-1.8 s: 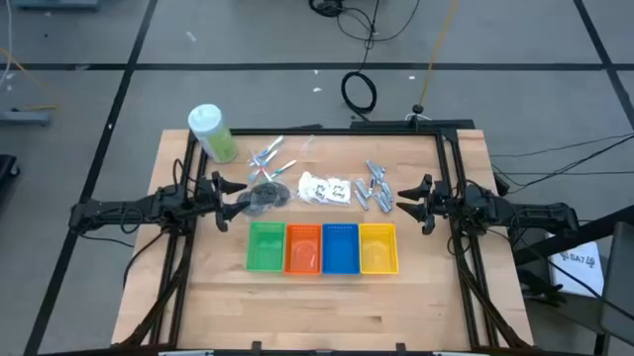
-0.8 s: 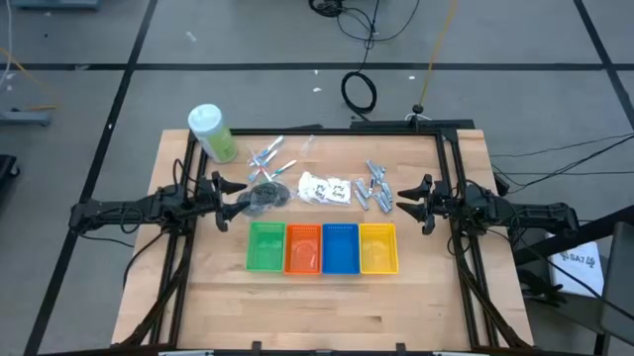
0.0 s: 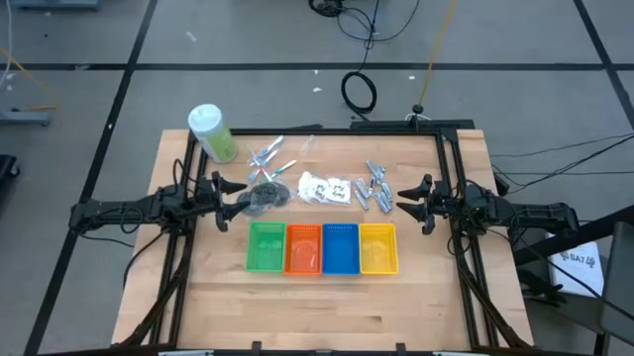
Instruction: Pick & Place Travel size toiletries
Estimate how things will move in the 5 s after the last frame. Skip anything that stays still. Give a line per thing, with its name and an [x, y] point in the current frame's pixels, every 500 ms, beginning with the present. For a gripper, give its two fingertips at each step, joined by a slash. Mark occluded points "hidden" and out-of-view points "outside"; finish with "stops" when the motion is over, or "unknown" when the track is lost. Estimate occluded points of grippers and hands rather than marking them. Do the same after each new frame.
robot's right gripper: [394, 207]/[395, 198] [394, 207]/[395, 198] [394, 207]/[395, 198] [394, 207]/[395, 198] [394, 207]/[395, 198] [396, 203]/[396, 196] [396, 195]/[398, 187] [400, 180]/[404, 174] [395, 172]/[404, 165] [374, 164]/[384, 156] [368, 169]/[378, 161]

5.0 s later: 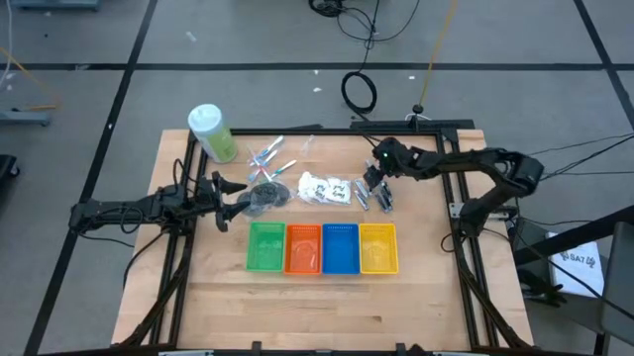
silver nail clipper: [374, 171] [374, 171] [374, 171] [374, 171] [372, 171] [371, 170] [373, 200] [374, 226] [374, 234] [374, 243] [375, 245]
robot's right gripper: [368, 169]/[378, 161] [365, 173]/[374, 165] [367, 170]/[373, 164] [369, 169]/[371, 166] [368, 170]/[370, 167] [366, 166]/[367, 165] [358, 188]/[358, 186] [377, 237]/[377, 235] [377, 242]/[377, 239] [376, 243]/[375, 236] [367, 198]/[371, 190]

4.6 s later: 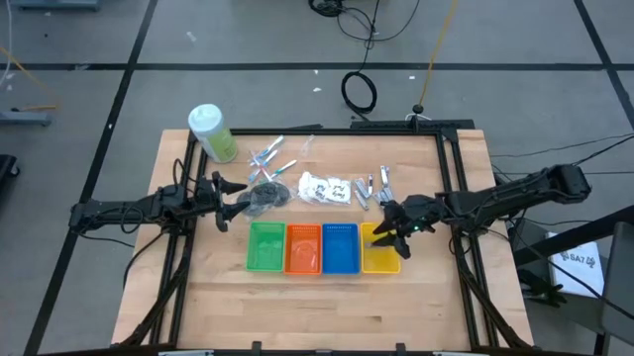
silver nail clipper: [384, 175] [384, 175] [384, 175] hidden hidden hidden [374, 179] [373, 201] [374, 239] [375, 240] [376, 247]
robot's right gripper: [373, 242]/[372, 234] [373, 185]/[378, 178] [378, 180]/[388, 173] [382, 181]/[392, 175] [385, 179]/[392, 175] [387, 178]/[389, 176] [379, 181]/[381, 180] [373, 211]/[373, 209] [382, 244]/[382, 241] stops

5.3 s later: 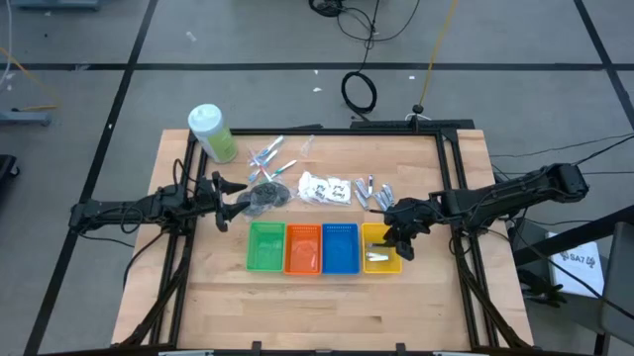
robot's right gripper: [383, 245]/[383, 240] [364, 208]/[365, 201] [394, 188]/[403, 181] [389, 198]/[397, 192] [391, 193]/[399, 186] [388, 194]/[395, 186] [391, 196]/[394, 192] [393, 195]/[394, 194] [390, 196]/[395, 191] [394, 198]/[401, 190] [400, 200]/[403, 196]

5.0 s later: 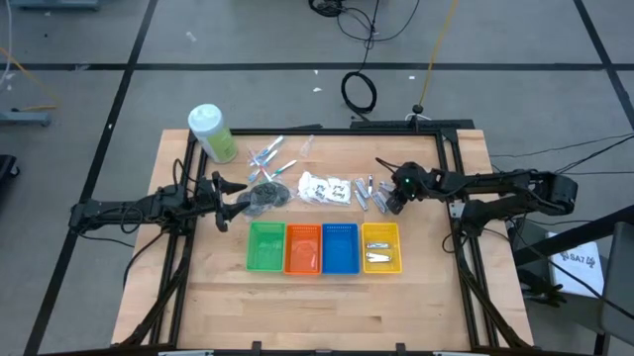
silver nail clipper: [389, 188] [390, 189] [390, 190] [381, 203] [378, 237] [378, 245] [376, 252] stops
robot's right gripper: [400, 200]/[403, 196] [399, 198]/[400, 196] [391, 195]/[392, 193] [381, 206]/[381, 205] [383, 241]/[382, 239] [385, 249]/[385, 247] [386, 251]/[384, 245] [373, 221]/[373, 214] [385, 198]/[392, 187] [383, 210]/[389, 199] [387, 198]/[393, 189]

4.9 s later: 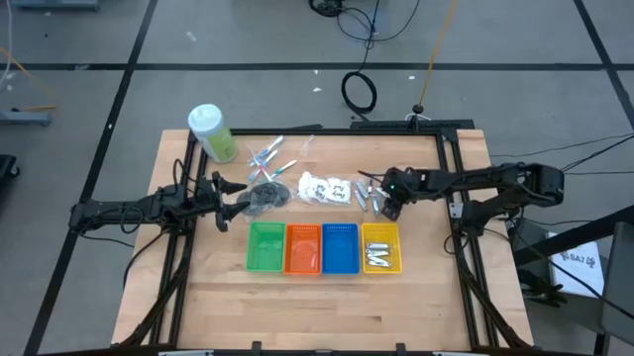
silver nail clipper: [385, 195] [384, 193] [385, 193] [385, 192] [385, 192] [384, 191] [383, 184] [381, 193] [380, 214] [379, 240] [379, 239]
robot's right gripper: [386, 200]/[392, 191] [387, 197]/[393, 188] [390, 197]/[393, 191] [391, 195]/[392, 193] [391, 195]/[392, 193] [388, 196]/[389, 194] [388, 189]/[389, 187] [387, 192]/[388, 190] [379, 219]/[379, 217] [389, 245]/[389, 243] [389, 244]/[389, 242]

